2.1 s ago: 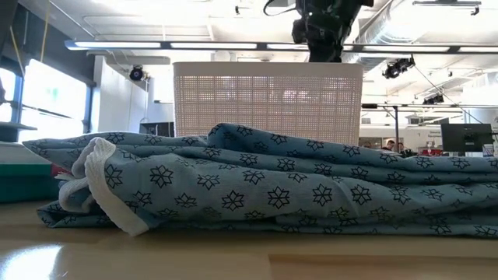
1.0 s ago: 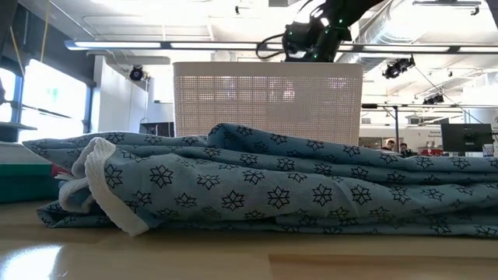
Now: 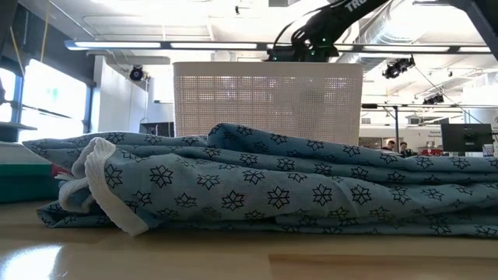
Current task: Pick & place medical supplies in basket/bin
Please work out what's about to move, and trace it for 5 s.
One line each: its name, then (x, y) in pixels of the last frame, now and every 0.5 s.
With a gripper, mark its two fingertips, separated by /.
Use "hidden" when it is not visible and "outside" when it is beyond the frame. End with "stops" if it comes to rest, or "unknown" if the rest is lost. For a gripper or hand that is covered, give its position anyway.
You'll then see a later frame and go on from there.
robot's right gripper: (303, 145)/(304, 145) (301, 115)/(306, 115) (315, 35)/(324, 45) (393, 32)/(406, 44) outside outside outside outside outside (461, 127)/(469, 135) outside

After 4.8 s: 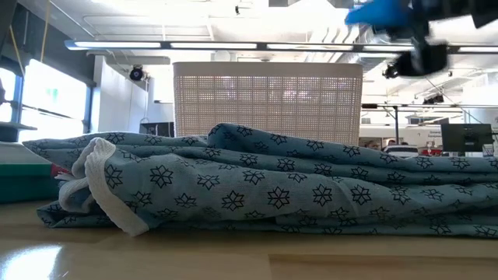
white mesh plastic basket: (267, 120) (267, 120) (267, 120) (267, 120) (269, 120) (273, 120) (277, 120) stops
small blue packet: (377, 12) hidden hidden (265, 53) hidden hidden hidden hidden hidden hidden hidden
robot's right gripper: (361, 10)/(363, 22) outside outside/(282, 3) (266, 84)/(271, 86) (288, 138)/(292, 140) (307, 156)/(311, 157) (302, 149)/(311, 155) (281, 116)/(293, 124) (259, 73)/(272, 85) (237, 18)/(248, 36) outside

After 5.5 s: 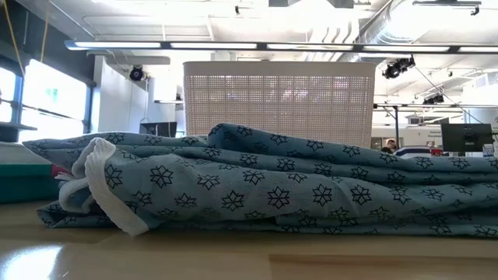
robot's left gripper: outside outside (111, 18)/outside (54, 63)/(96, 55) (11, 114)/(57, 121) (20, 140)/(62, 150) outside/(32, 177) outside/(26, 148) outside/(1, 156) outside outside

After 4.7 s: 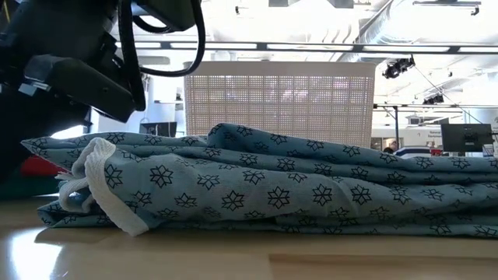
green case with red latches: (20, 171) (24, 173) (33, 151) (59, 67) (126, 30) (186, 0) (215, 14) (239, 42) (250, 71) hidden hidden
robot's left gripper: outside outside (1, 138)/(3, 138) (89, 53)/(92, 53) outside outside outside (242, 27)/(242, 27) (248, 76)/(248, 76) (246, 106)/(246, 106) (231, 122)/(231, 122)

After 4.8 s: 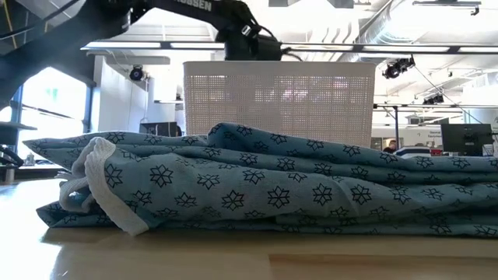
white mesh plastic basket: (279, 120) (278, 120) (277, 120) (268, 119) stops
robot's left gripper: (244, 115)/(244, 114) (228, 129)/(228, 128) (227, 132)/(228, 130) (222, 126)/(225, 121) (232, 116)/(236, 111) (232, 117)/(235, 112) (231, 118)/(237, 111) (232, 114)/(240, 104) (237, 110)/(246, 93) (240, 103)/(250, 85) (235, 106)/(247, 92)

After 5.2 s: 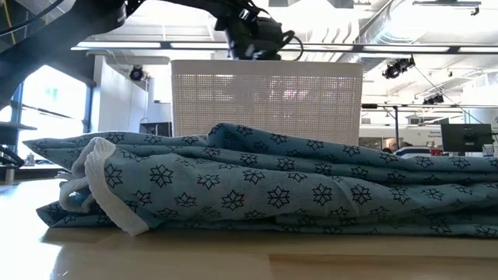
robot's left gripper: (250, 106)/(263, 93) (267, 110)/(284, 98) (256, 127)/(274, 120) (244, 125)/(257, 120) (274, 109)/(292, 103) (264, 129)/(281, 126) (254, 130)/(267, 127) (251, 129)/(264, 124) (249, 129)/(262, 124) (246, 121)/(260, 115) (246, 107)/(263, 99)

